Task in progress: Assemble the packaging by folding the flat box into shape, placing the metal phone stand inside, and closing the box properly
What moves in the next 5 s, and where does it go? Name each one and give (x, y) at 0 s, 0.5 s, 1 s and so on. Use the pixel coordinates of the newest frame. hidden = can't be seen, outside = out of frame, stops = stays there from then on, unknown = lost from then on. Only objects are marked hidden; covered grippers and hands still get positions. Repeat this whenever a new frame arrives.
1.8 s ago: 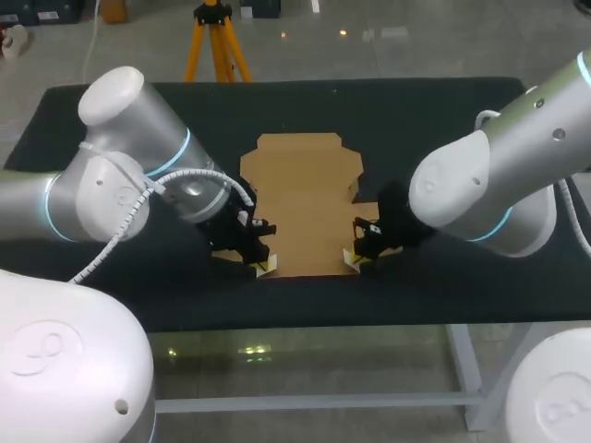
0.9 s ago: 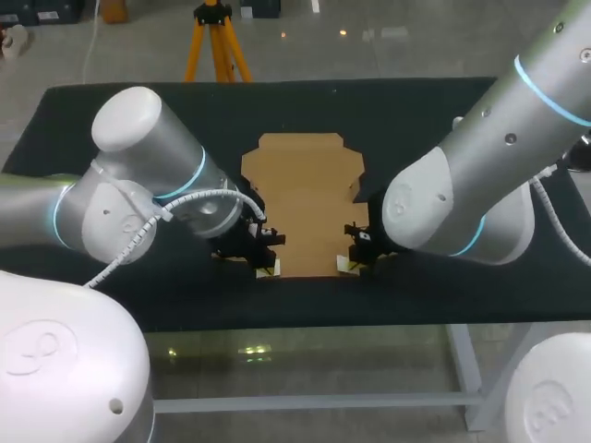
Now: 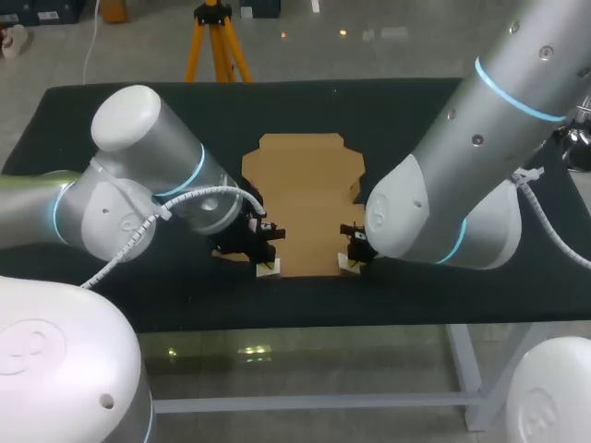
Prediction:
robot's left gripper: (269, 262) (260, 244) (248, 229) (239, 214) (233, 203) (239, 194) (232, 175) (229, 168) (229, 165) (222, 162) (216, 155)
robot's right gripper: (355, 262) (380, 245) (406, 229) (422, 211) (424, 207) (423, 198) (421, 179) (413, 171) (400, 165) (390, 160) (381, 163)

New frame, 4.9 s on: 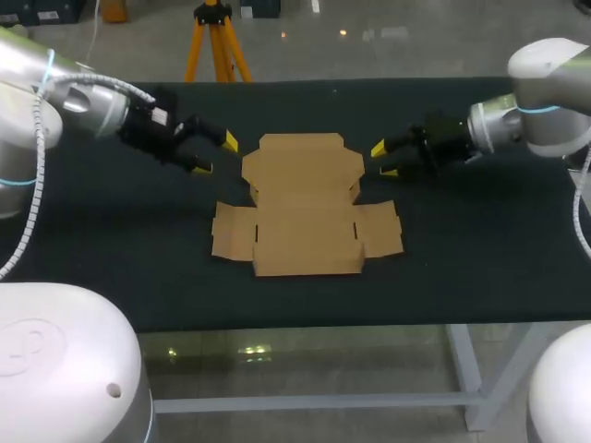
brown cardboard box: (306, 208) (306, 208) (306, 208) (304, 208) (303, 205) (303, 200) (304, 196) (305, 184) (309, 180) (310, 178) (311, 172)
robot's left gripper: (217, 156) (213, 157) (207, 159) (201, 164) (195, 168) (200, 167) (203, 162) (198, 141) (216, 133) (216, 132) (235, 124)
robot's right gripper: (382, 163) (374, 162) (366, 163) (354, 163) (349, 159) (356, 150) (357, 149) (360, 132) (365, 128) (365, 127) (361, 117)

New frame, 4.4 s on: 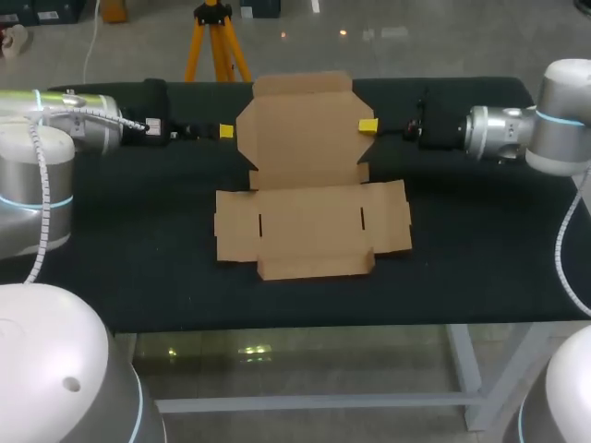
brown cardboard box: (309, 179) (310, 173) (310, 168) (307, 165) (303, 161) (301, 158) (302, 152) (304, 145) (307, 137) (310, 127) (313, 123)
robot's left gripper: (216, 131) (231, 125) (250, 118) (260, 117) (265, 118) (265, 118) (266, 116) (266, 105) (273, 95) (276, 86) (276, 87)
robot's right gripper: (366, 127) (361, 119) (363, 113) (360, 109) (358, 107) (357, 106) (360, 106) (383, 105) (406, 121) (413, 134) (409, 136)

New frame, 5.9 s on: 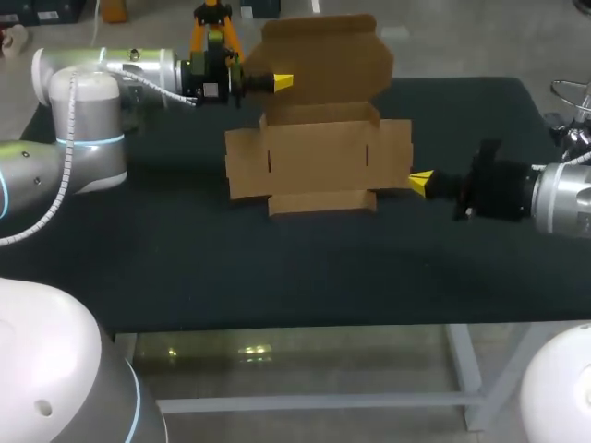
brown cardboard box: (319, 116) (323, 111) (325, 113) (322, 123) (320, 130) (320, 133) (319, 137) stops
robot's left gripper: (285, 78) (289, 75) (290, 78) (287, 90) (286, 94) (284, 99) (283, 104) stops
robot's right gripper: (418, 180) (420, 198) (419, 213) (416, 224) (410, 228) (396, 229) (379, 227) (369, 227) (352, 230) (335, 230) (329, 226)

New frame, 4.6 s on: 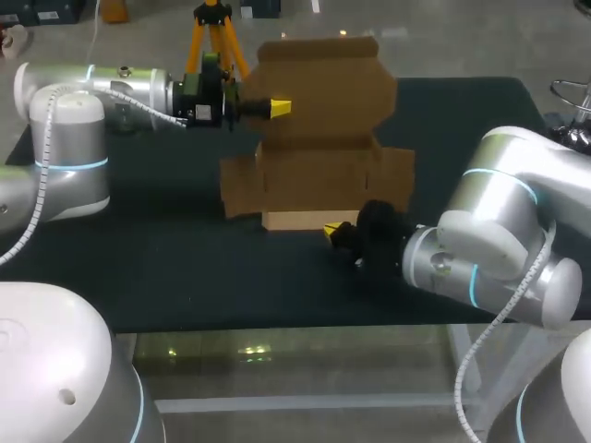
brown cardboard box: (318, 137) (319, 138) (318, 138) (317, 140) (316, 141) (317, 143) (318, 146) (319, 150) (319, 154) (319, 157) (321, 160)
robot's left gripper: (282, 105) (283, 107) (283, 107) (281, 109) (279, 110) (282, 111) (283, 114) (285, 127) (285, 138) (285, 144) (286, 151)
robot's right gripper: (332, 230) (329, 225) (325, 223) stops

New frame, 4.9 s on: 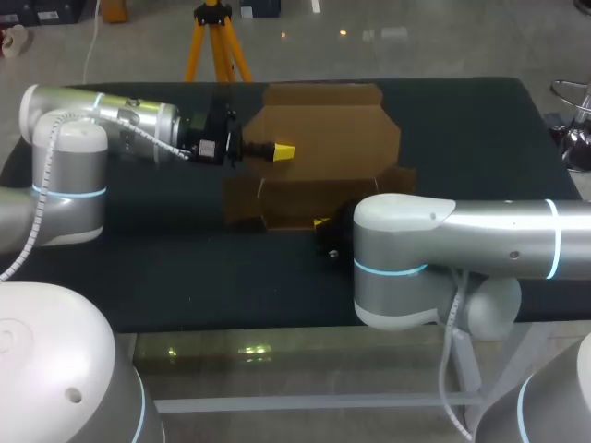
robot's right gripper: (322, 224) (322, 224) (322, 224) (322, 224) (322, 224) (330, 229) (355, 242) (381, 250) (414, 246) (443, 233) (435, 213)

